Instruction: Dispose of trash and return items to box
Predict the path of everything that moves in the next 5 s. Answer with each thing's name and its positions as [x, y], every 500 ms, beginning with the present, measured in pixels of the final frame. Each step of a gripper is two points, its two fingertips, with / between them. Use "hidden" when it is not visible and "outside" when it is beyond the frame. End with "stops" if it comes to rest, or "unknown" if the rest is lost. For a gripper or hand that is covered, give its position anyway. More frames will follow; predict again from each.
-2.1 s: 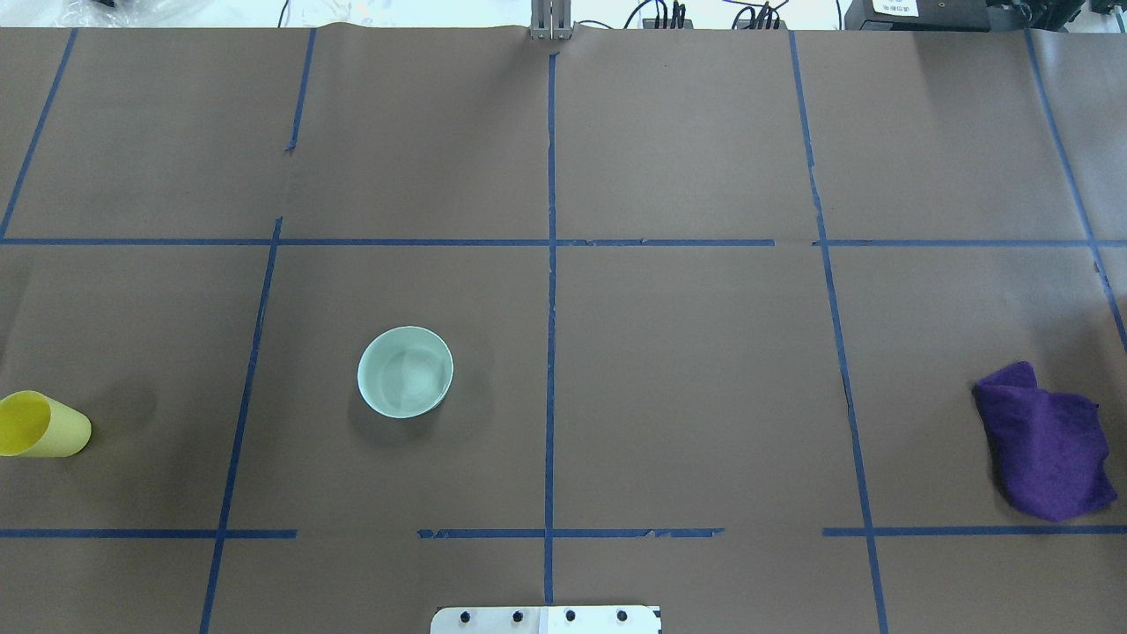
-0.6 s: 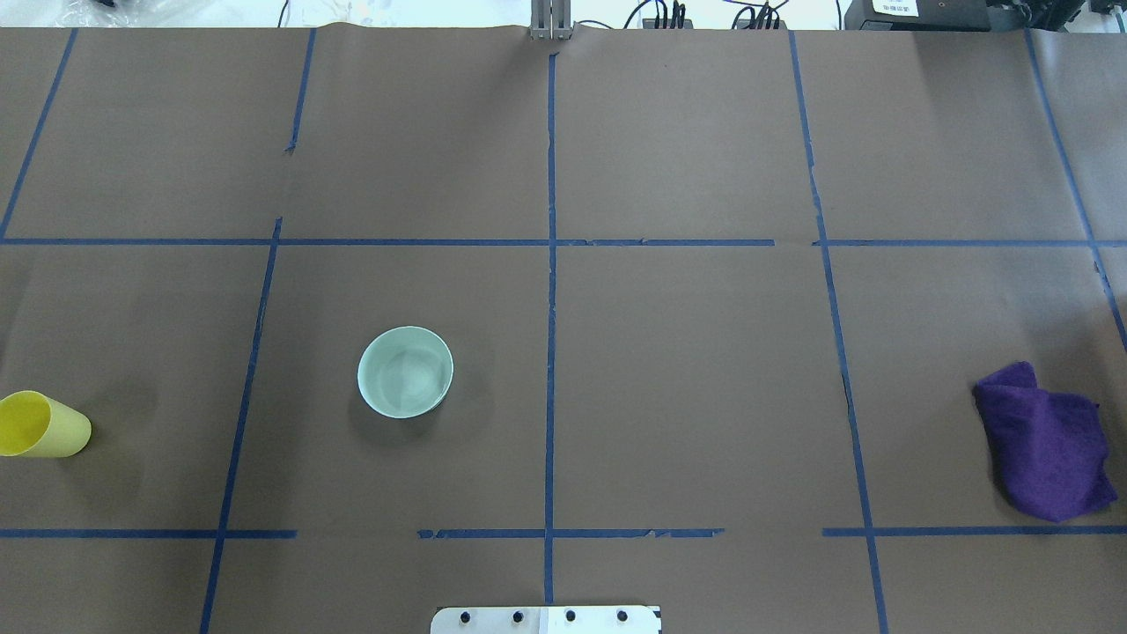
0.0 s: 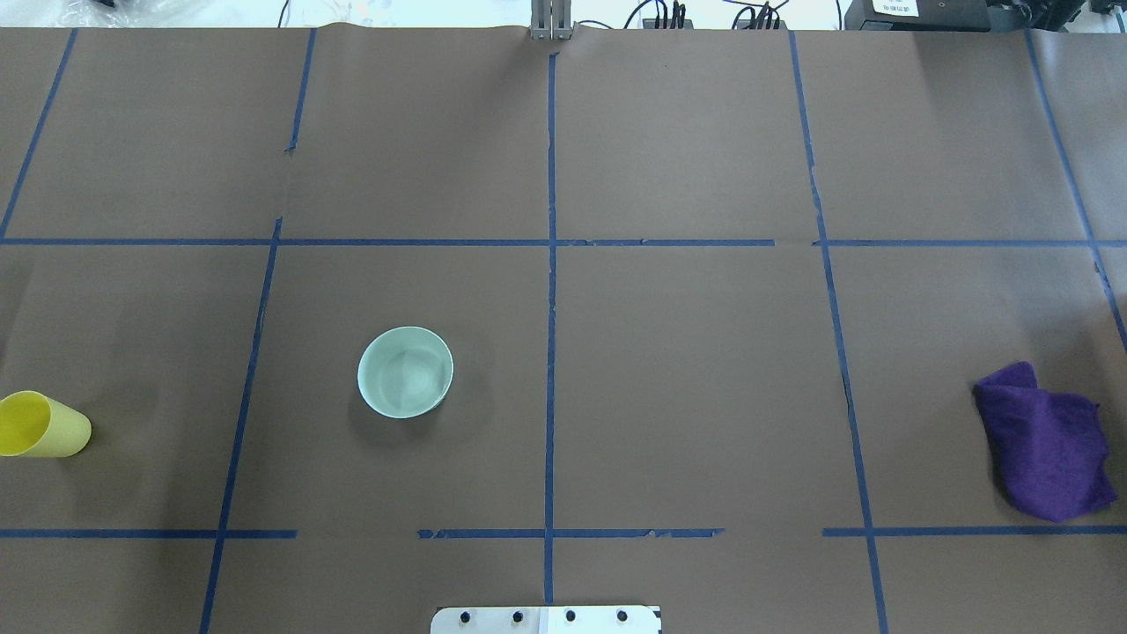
yellow cup: [42, 424] [42, 424] [42, 424] [42, 424] [42, 424] [42, 426] [41, 429] [49, 412] [45, 373] [28, 307] [12, 241]
left gripper: outside [22, 390]/[1, 388] [35, 395]/[5, 395] [29, 414]/[0, 414] [22, 432]/[0, 432] [24, 437]/[2, 438] [15, 431]/[8, 434] [25, 414]/[17, 418] [30, 405]/[21, 409] outside outside

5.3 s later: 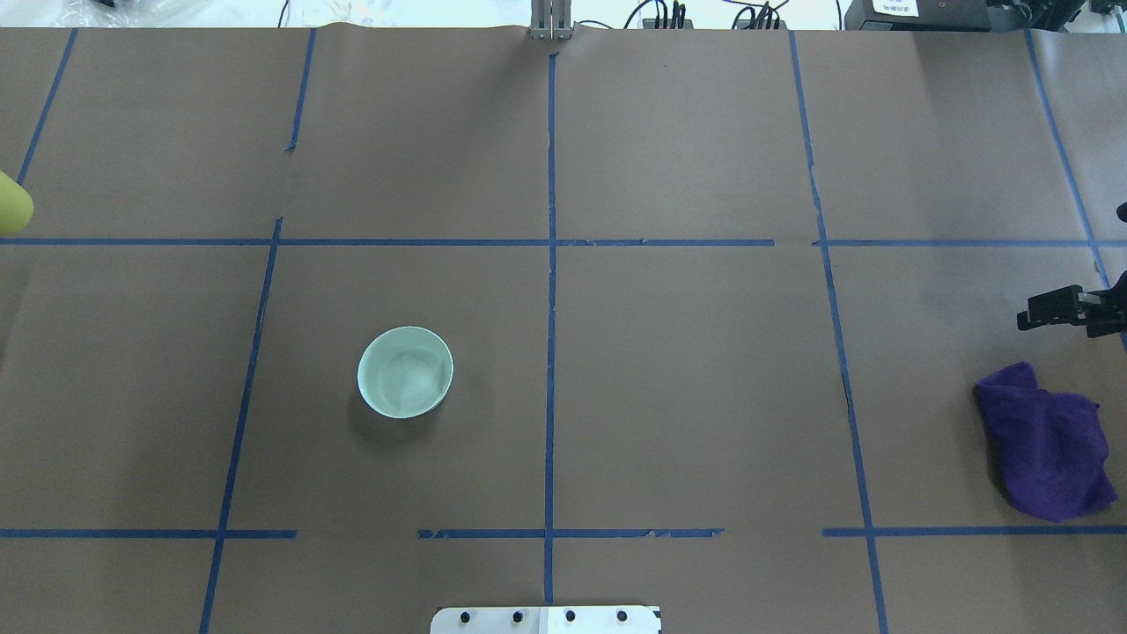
purple cloth: [1046, 444] [1046, 444] [1046, 444] [1041, 437] [1032, 423] [1034, 394] [1063, 335] [1091, 305] [1115, 311] hidden hidden
right gripper: [1020, 321]/[1051, 321] [998, 379]/[1030, 379] [998, 420]/[1030, 420] [1011, 429]/[1037, 429] [1021, 416]/[1036, 417] [1038, 389]/[1045, 390] [1069, 330]/[1076, 332] [1101, 302]/[1108, 304] outside outside outside

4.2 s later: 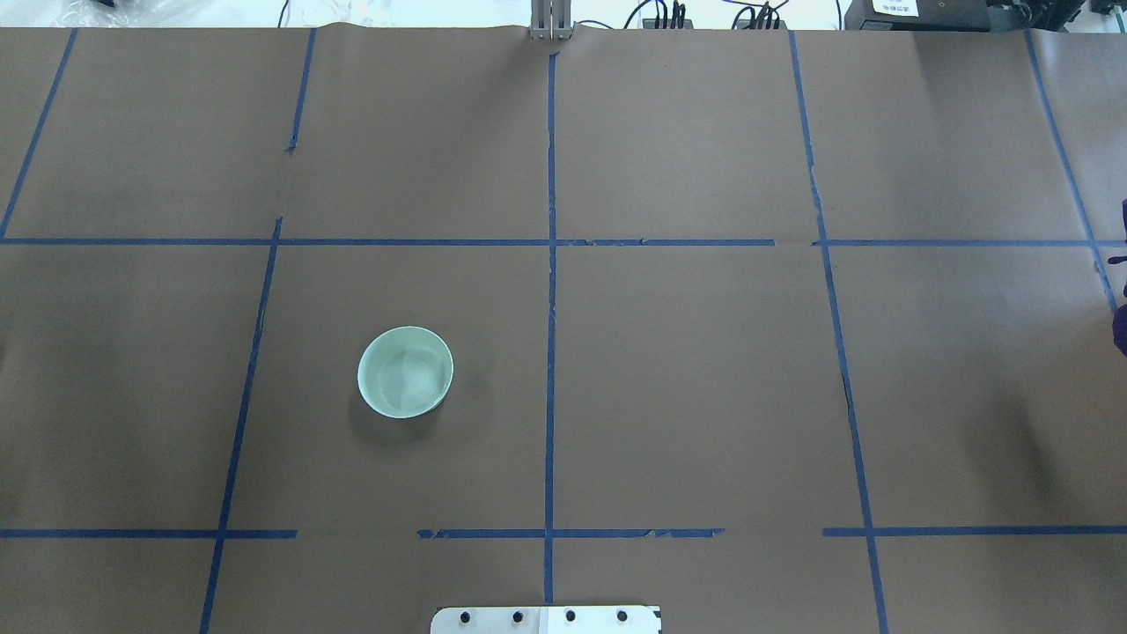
left gripper: outside outside outside outside outside [92, 242]/[58, 240] [199, 287]/[165, 285] [311, 324]/[278, 323] [405, 357]/[371, 357] [405, 367]/[380, 367] [393, 365]/[384, 367]

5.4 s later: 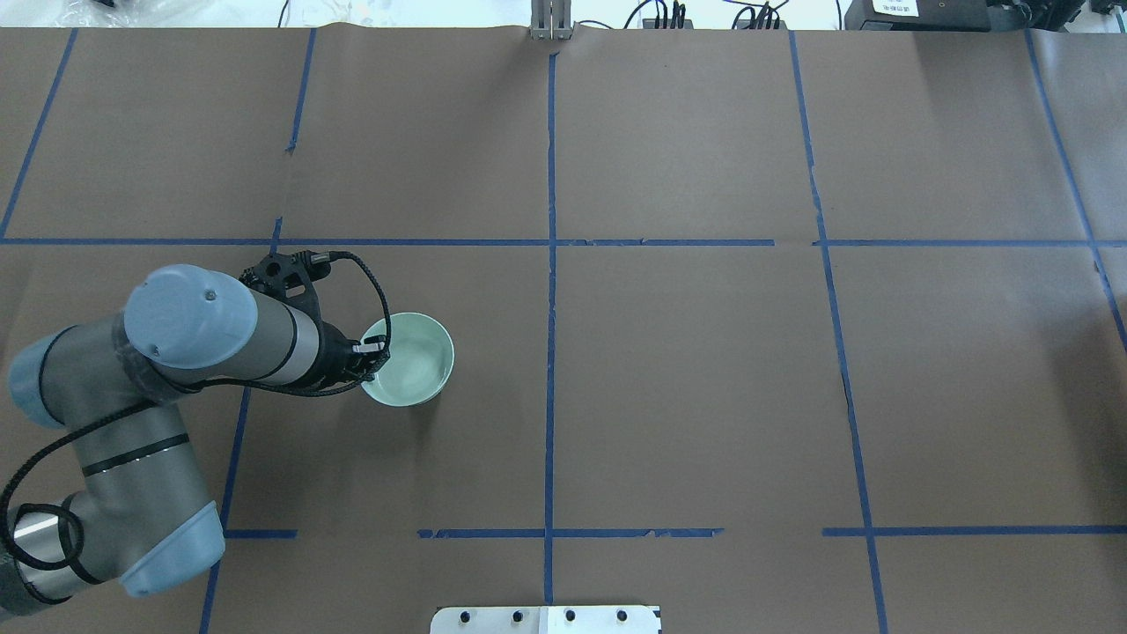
pale green bowl: [405, 359] [326, 271] [165, 210] [79, 194] hidden hidden hidden hidden hidden hidden hidden
left gripper: [387, 354]/[379, 358] [297, 267]/[289, 274] [129, 203]/[123, 208] [42, 192]/[33, 192] outside outside outside outside outside outside outside

